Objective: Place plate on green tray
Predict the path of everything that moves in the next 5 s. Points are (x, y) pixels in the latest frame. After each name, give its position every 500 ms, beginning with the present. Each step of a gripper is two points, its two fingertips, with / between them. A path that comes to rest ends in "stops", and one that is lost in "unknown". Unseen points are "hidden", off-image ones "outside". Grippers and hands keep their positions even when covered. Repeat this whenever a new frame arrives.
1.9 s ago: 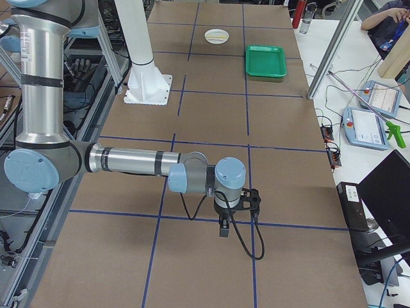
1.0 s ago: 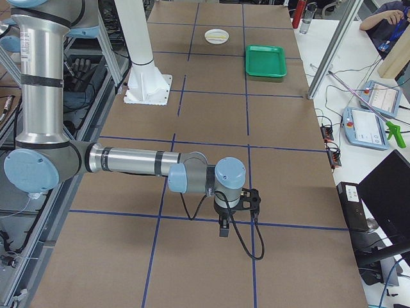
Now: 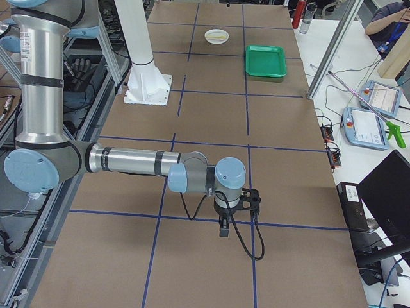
white plate with yellow utensils: (217, 37) (217, 37) (217, 37) (217, 37) (217, 37) (217, 37) (217, 37) (217, 38) (218, 38) (221, 36) (228, 33)
robot's left gripper: (229, 5)/(227, 9) (231, 19)/(230, 23) (230, 24)/(229, 29) (226, 31)/(224, 35) (222, 33)/(220, 37) (220, 32)/(218, 36) (219, 34)/(217, 37) (219, 34)/(218, 36) (218, 34)/(218, 34) (222, 30)/(222, 30) (228, 26)/(228, 26)

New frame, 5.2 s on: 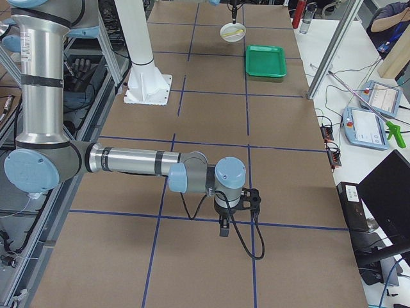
white plate with yellow utensils: (233, 32) (245, 34) (257, 37) (264, 43) (267, 51) (268, 55) (267, 58) (265, 62) stops
robot's left gripper: (232, 26)/(232, 26) (248, 29)/(248, 29) (258, 32)/(258, 32) (263, 39)/(263, 39) (264, 46)/(264, 46) (266, 49)/(266, 49) (263, 54)/(263, 54) (262, 53)/(263, 54) (263, 39)/(264, 42) (249, 27)/(248, 31) (229, 21)/(228, 25)

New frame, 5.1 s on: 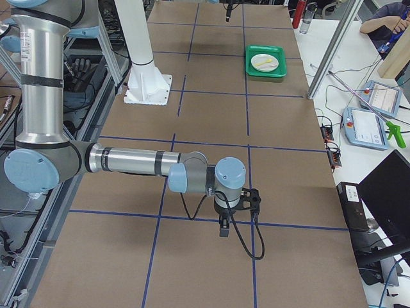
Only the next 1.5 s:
robot's left gripper: (227, 20)/(226, 24) (220, 13)/(218, 16) (218, 1)/(217, 5) outside

